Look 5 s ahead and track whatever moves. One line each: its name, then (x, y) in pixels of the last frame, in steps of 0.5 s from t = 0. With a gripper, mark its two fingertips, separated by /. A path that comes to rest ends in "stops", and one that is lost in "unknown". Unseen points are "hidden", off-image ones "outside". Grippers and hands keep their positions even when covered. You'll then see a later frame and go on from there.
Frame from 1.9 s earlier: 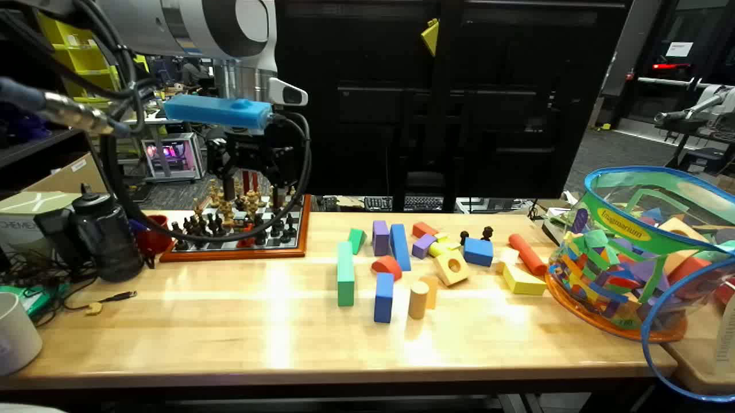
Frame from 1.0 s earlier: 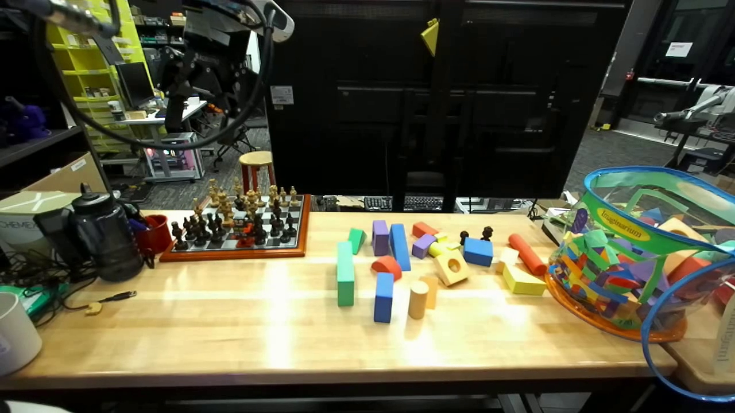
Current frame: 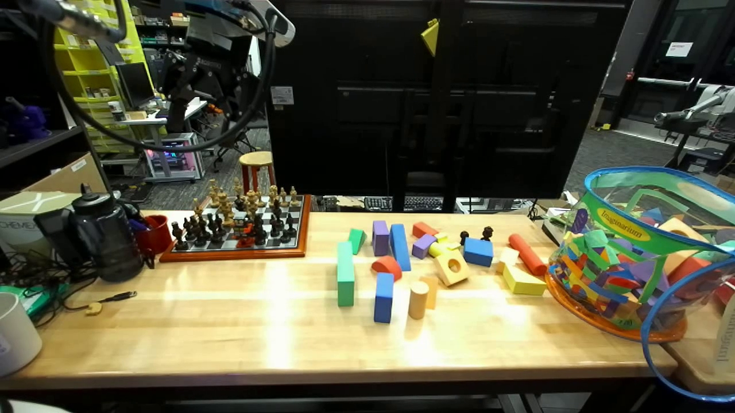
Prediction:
gripper: (225, 150)/(177, 133) (225, 150)/(177, 133) (225, 150)/(177, 133) (225, 149)/(177, 133) (225, 149)/(177, 133) (225, 149)/(177, 133) (225, 149)/(177, 133) (227, 153)/(179, 136) (252, 156)/(208, 138) (296, 164)/(256, 143) (338, 160)/(300, 139)

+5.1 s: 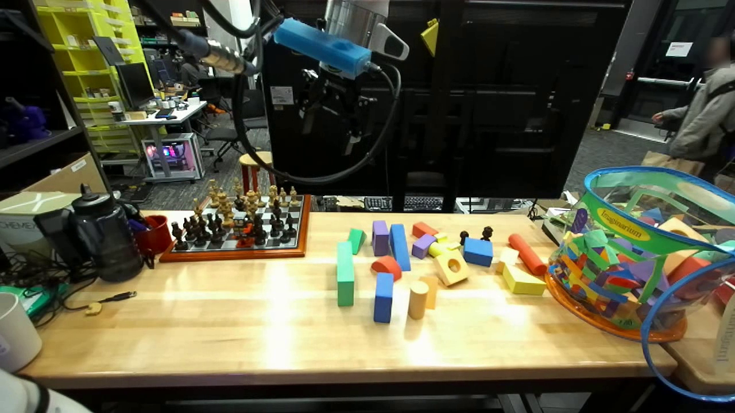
gripper: (344, 155)/(307, 135) (369, 161)/(329, 144) (397, 185)/(352, 169) (408, 195)/(357, 186) (428, 201)/(377, 197) (427, 217)/(379, 211) (427, 217)/(379, 211) (427, 217)/(379, 211) (428, 218)/(380, 212) (435, 207)/(389, 202) (444, 213)/(400, 209)

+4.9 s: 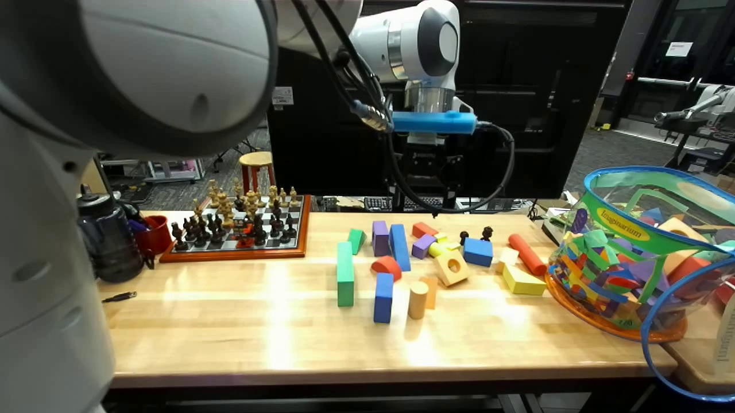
gripper: (442, 210)/(398, 206) (450, 231)/(409, 227) (443, 244)/(404, 239) (435, 262)/(398, 257) (426, 272)/(389, 267) (422, 276)/(384, 271) (417, 279)/(379, 274) (415, 277)/(377, 272) (414, 275)/(375, 269) (409, 285)/(370, 279) (408, 286)/(369, 280)

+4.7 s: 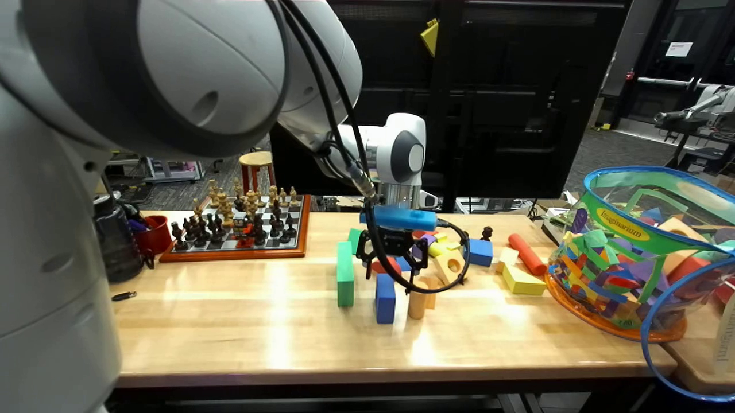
blue rectangular block: (385, 298) (385, 298) (385, 298) (385, 298) (385, 298) (382, 298) (380, 298) (379, 298) (378, 296) (377, 288) (371, 276)
orange cylinder block: (418, 299) (417, 299) (417, 299) (416, 299) (415, 299) (412, 301) (409, 302) (407, 306) stops
gripper: (409, 285)/(370, 279) (407, 286)/(368, 280) (406, 286)/(368, 279) (405, 287)/(367, 280) (401, 287)/(364, 278) (398, 287)/(361, 277) (387, 292)/(366, 285) (386, 292)/(369, 287) (386, 289)/(368, 283) (385, 282)/(367, 276) (379, 270)/(359, 266)

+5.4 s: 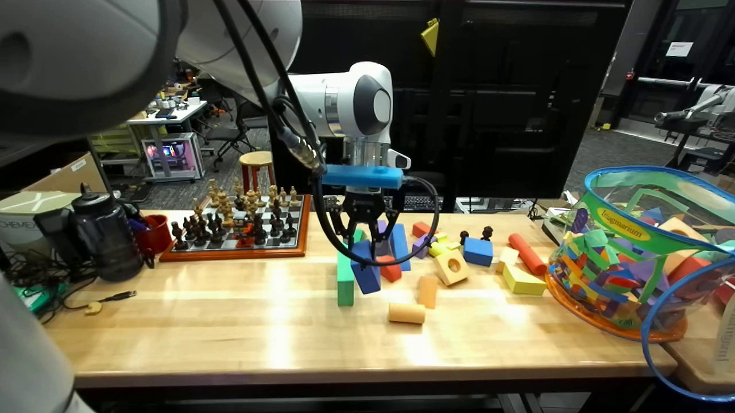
blue rectangular block: (365, 266) (361, 262) (357, 258) (353, 254) (348, 252) (345, 250) (344, 248) (343, 246) (345, 248) stops
gripper: (372, 260)/(352, 258) (369, 250)/(349, 249) (361, 247)/(342, 246) (359, 247)/(340, 246) (353, 244)/(334, 244) (349, 242)/(330, 243) (348, 242)/(329, 242) (347, 240)/(329, 237) (351, 242)/(333, 238) stops

